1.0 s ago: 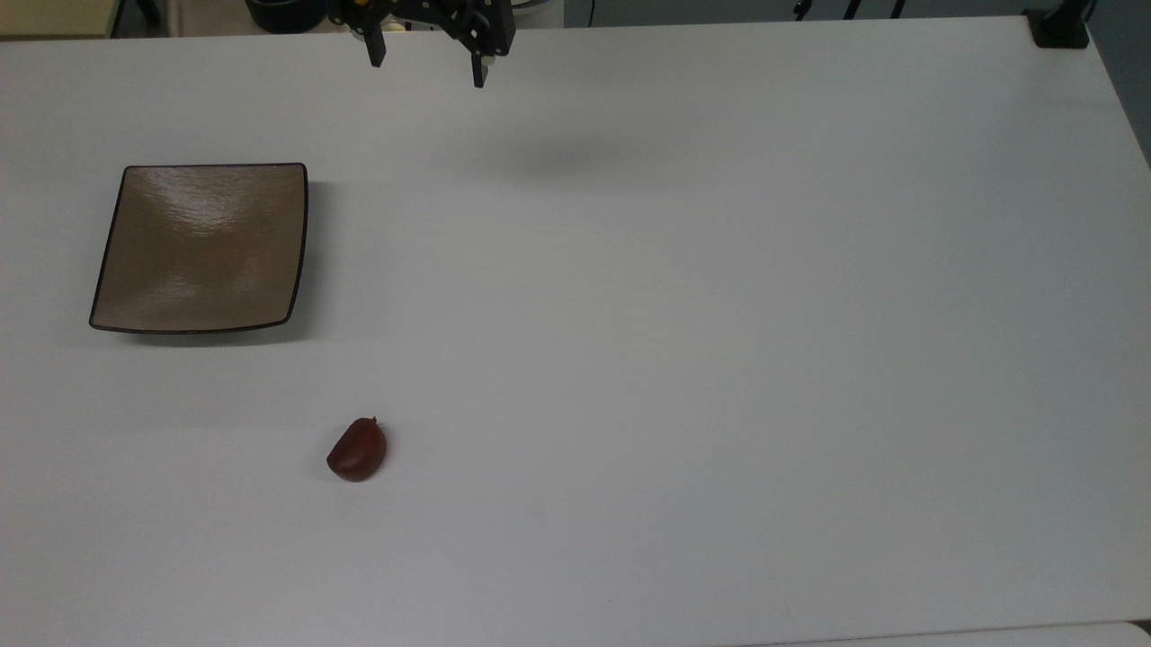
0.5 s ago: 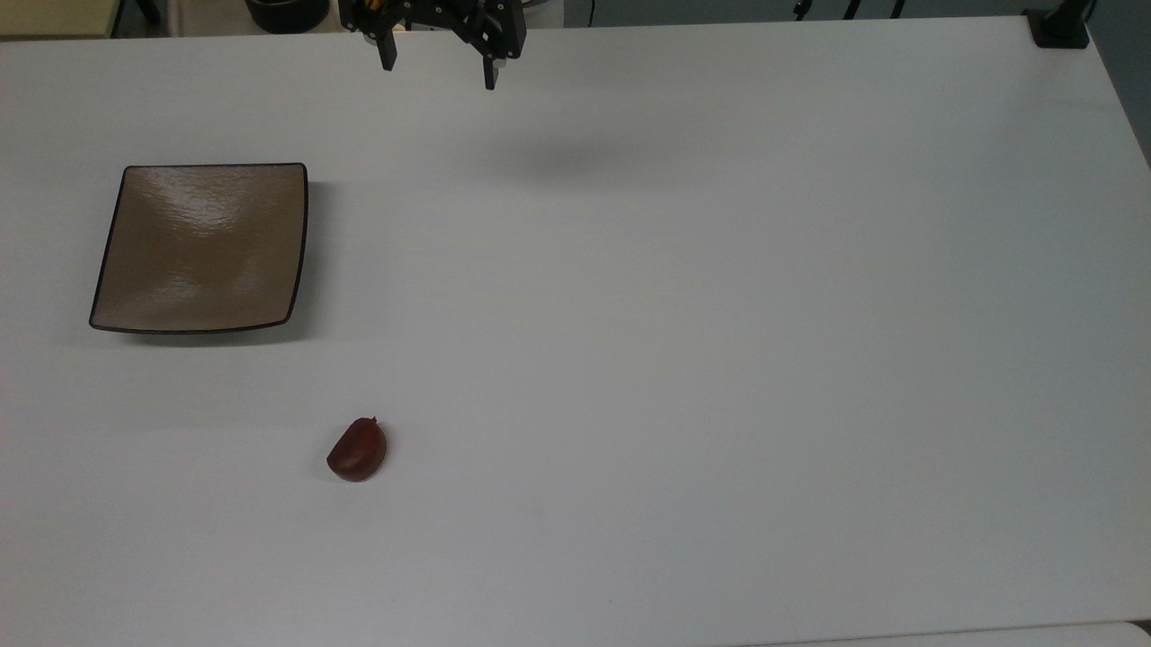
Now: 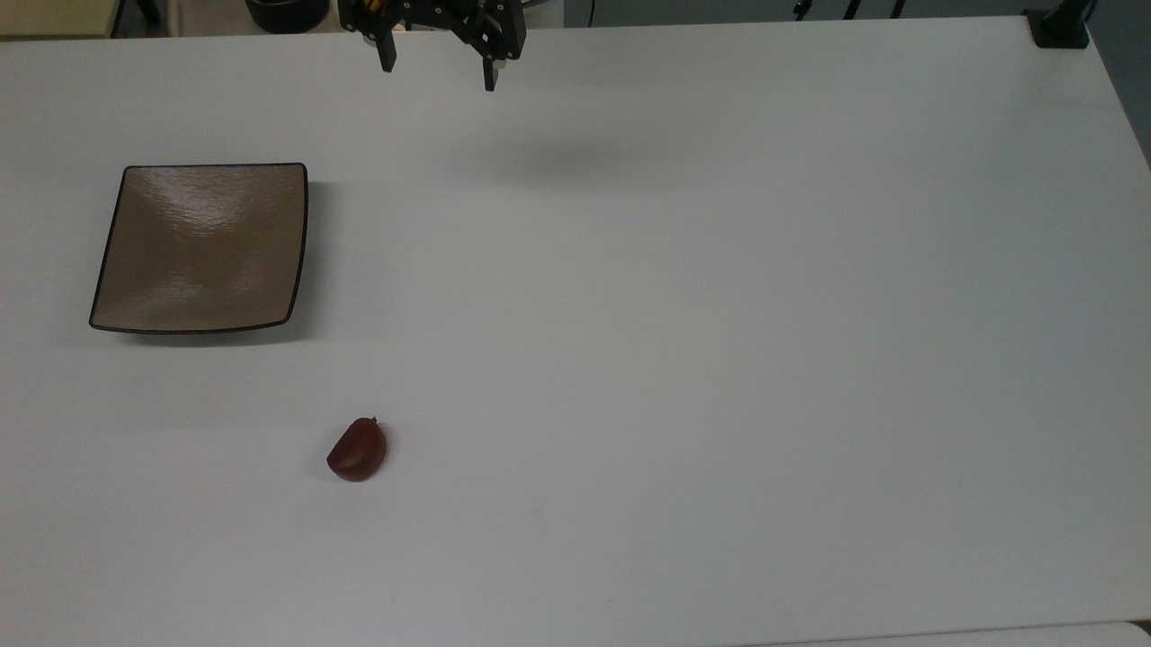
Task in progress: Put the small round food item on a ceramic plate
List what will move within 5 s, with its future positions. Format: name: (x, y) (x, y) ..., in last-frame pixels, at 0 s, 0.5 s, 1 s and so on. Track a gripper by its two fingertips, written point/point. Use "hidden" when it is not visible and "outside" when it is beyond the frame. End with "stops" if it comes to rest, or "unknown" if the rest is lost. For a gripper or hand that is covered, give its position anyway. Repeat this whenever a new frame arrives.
small reddish-brown food item: (358, 449) (358, 449) (358, 449) (358, 449) (358, 449) (351, 449) (330, 433) (302, 386) (279, 294) (221, 221) (150, 251)
gripper: (393, 67)/(486, 84) (394, 116)/(484, 139) (395, 217)/(476, 250) (332, 320)/(406, 359) (321, 402)/(388, 447) (314, 426)/(376, 472) (328, 453)/(349, 467) (286, 421)/(308, 436) (278, 277)/(307, 286) (217, 214)/(257, 221) (175, 210)/(267, 226)

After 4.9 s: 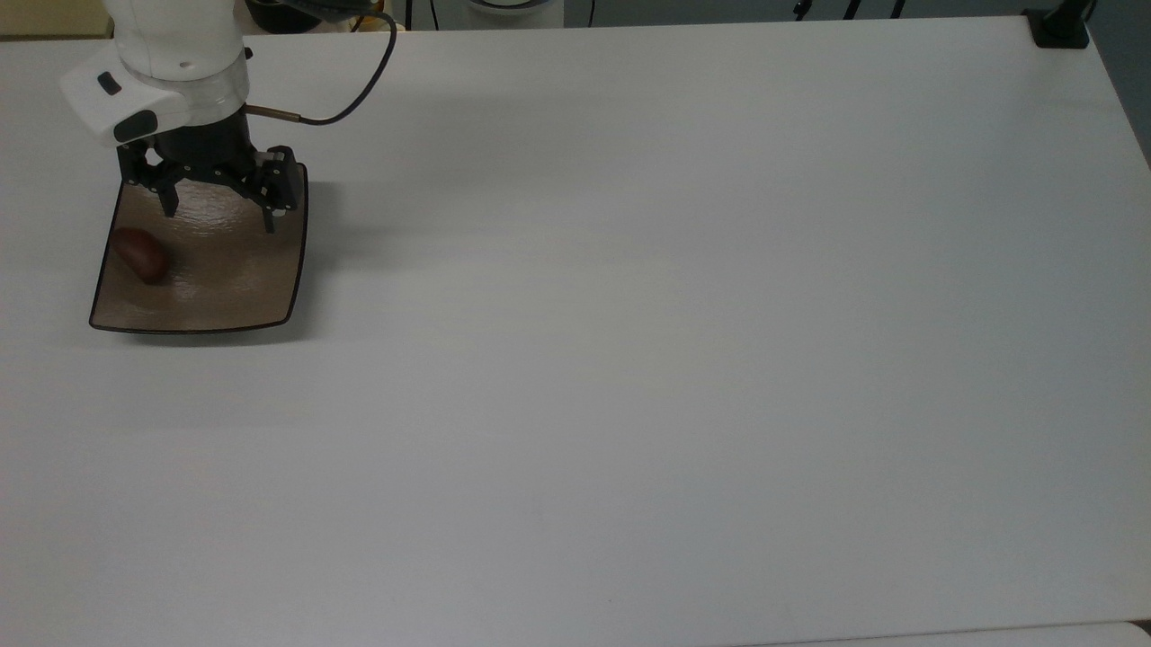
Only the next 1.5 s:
small reddish-brown food item: (142, 255) (190, 230) (214, 217) (214, 217)
gripper: (175, 210)/(267, 226) (201, 159)/(293, 173) (363, 89)/(457, 100) (460, 60)/(554, 67)

